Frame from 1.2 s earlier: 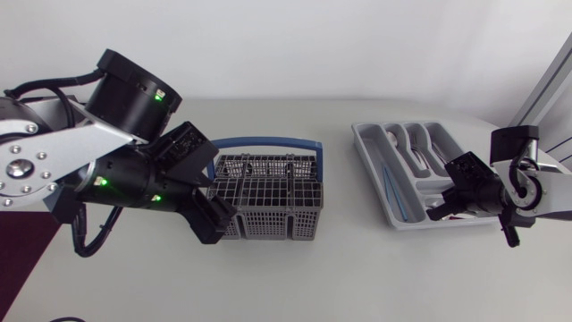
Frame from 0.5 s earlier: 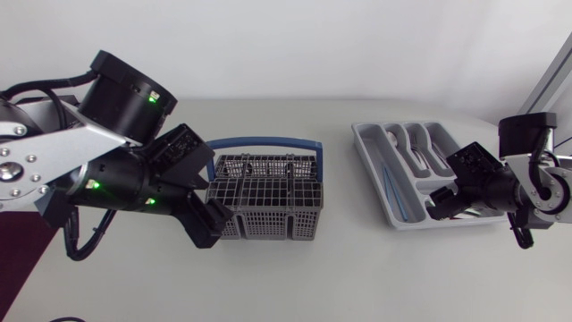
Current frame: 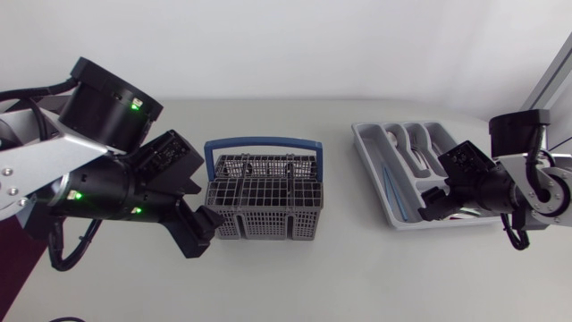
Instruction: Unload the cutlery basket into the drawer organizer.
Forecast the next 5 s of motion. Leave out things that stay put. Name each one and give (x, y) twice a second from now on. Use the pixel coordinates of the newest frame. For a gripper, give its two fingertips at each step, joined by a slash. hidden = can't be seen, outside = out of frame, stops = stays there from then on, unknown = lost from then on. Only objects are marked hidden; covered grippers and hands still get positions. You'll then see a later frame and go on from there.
robot's left gripper: (199, 197)/(226, 235) (196, 198)/(224, 236) (194, 196)/(221, 235) (183, 192)/(211, 228) (181, 200)/(207, 234) (186, 203)/(210, 234) (192, 204)/(215, 233) (199, 196)/(223, 224) (204, 195)/(227, 221) (203, 192)/(226, 218) (188, 176)/(214, 204)
robot's right gripper: (422, 199)/(445, 185) (434, 208)/(436, 207) (444, 211)/(444, 211) (412, 180)/(412, 180) (338, 207)/(338, 207) (316, 224)/(316, 224) (310, 213)/(310, 213) (309, 211)/(309, 211) (306, 210)/(306, 210) (306, 209)/(306, 209) (325, 195)/(327, 192)

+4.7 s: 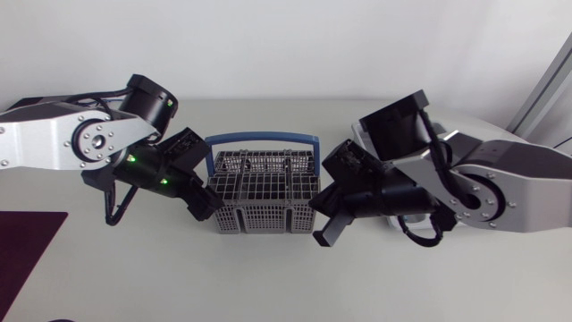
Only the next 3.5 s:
robot's left gripper: (201, 189)/(225, 215) (178, 176)/(206, 205) (152, 178)/(183, 207) (134, 188)/(169, 214) (127, 194)/(165, 220) (99, 188)/(144, 206) (86, 195)/(135, 206) (78, 201)/(126, 204)
robot's right gripper: (310, 206)/(310, 206) (333, 198)/(348, 183) (378, 192)/(416, 164) (430, 185)/(481, 160) (460, 191)/(522, 171) (470, 196)/(535, 181) (457, 198)/(515, 191) (450, 199)/(501, 199)

